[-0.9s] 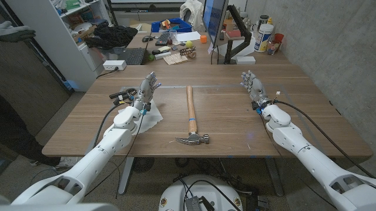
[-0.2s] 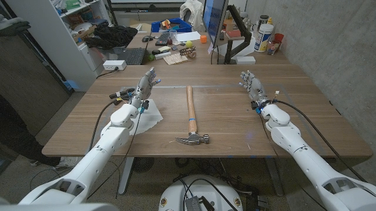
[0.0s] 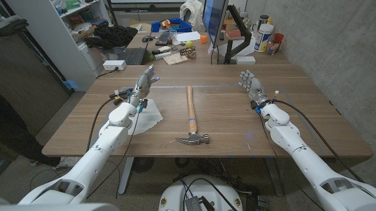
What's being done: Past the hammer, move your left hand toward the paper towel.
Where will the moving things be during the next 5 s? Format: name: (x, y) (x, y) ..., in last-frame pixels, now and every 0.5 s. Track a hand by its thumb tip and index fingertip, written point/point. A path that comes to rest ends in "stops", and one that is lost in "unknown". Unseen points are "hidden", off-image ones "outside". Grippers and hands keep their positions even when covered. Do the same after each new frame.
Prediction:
left robot hand: (159, 78)/(153, 66) (157, 73)/(152, 60) (153, 66)/(150, 56) (153, 63)/(151, 53) (154, 59)/(152, 49) (154, 58)/(153, 48) (154, 61)/(155, 49) (153, 64)/(157, 51) (153, 67)/(157, 53) (151, 72)/(154, 58) (149, 76)/(151, 62)

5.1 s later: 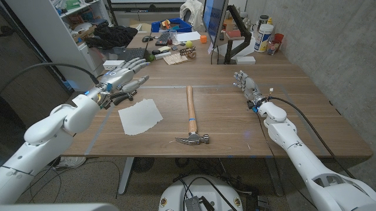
left robot hand: (149, 77)/(150, 63) (145, 80)/(147, 67) (144, 83)/(145, 71) (142, 86)/(144, 75) (140, 90)/(142, 79) (139, 93)/(141, 83) (140, 96)/(142, 85) (140, 99)/(142, 88) (141, 101)/(143, 90) (142, 103)/(144, 94) (142, 105)/(145, 96)
right robot hand: (234, 84)/(235, 73) (234, 84)/(234, 73) (232, 83)/(234, 73) (231, 83)/(232, 73) (230, 84)/(230, 73) (229, 84)/(229, 73) stops

